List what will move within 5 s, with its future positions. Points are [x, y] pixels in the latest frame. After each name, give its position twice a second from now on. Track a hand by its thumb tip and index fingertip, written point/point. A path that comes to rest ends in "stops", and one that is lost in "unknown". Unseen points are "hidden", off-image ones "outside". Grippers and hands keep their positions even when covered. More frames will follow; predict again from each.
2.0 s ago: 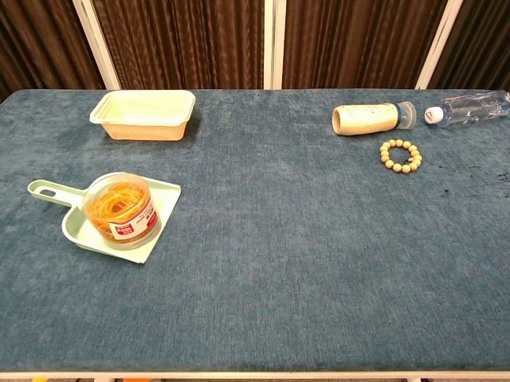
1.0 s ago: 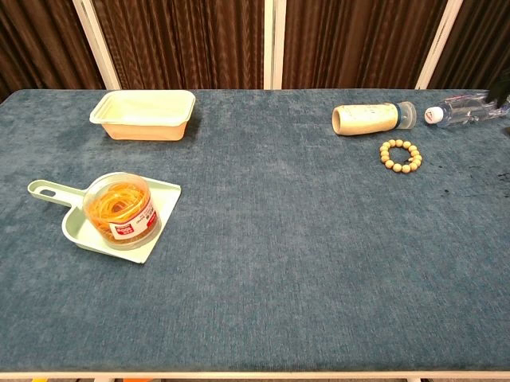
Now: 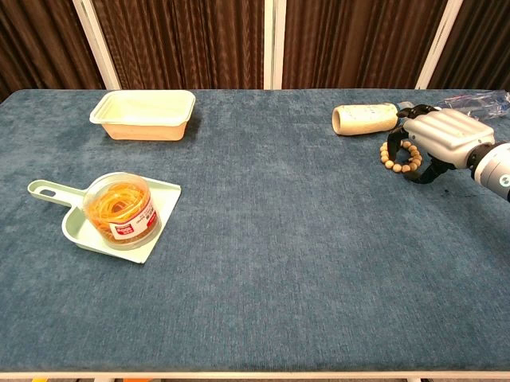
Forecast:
wooden bead bracelet: [401, 156] [402, 157] [405, 151] [409, 139] [407, 102] [413, 96] [413, 84] [418, 82] [427, 80] [436, 81] [443, 82]
black and silver robot hand: [406, 176]/[392, 158] [409, 174]/[402, 164] [413, 158]/[408, 149] [423, 129]/[415, 134] [430, 84]/[422, 88] [449, 33]/[419, 57] [496, 86]/[406, 59] [470, 36]/[422, 60] [464, 26]/[434, 59] [462, 43]/[442, 61] [466, 38]/[447, 62]

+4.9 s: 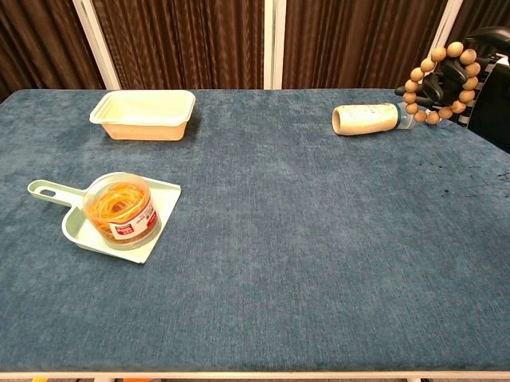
wooden bead bracelet: [441, 83] [450, 76] [453, 74] [421, 65] [408, 67] [414, 72] [430, 72] [430, 76] [424, 75] [427, 73] [419, 78]
black and silver robot hand: [465, 38]/[445, 64] [469, 38]/[453, 56] [471, 33]/[456, 53] [449, 43]/[419, 52] [445, 46]/[402, 53] [460, 19]/[412, 54] [453, 36]/[436, 51] [453, 35]/[435, 55] [456, 44]/[437, 53] [450, 50]/[431, 54] [444, 63]/[415, 61]

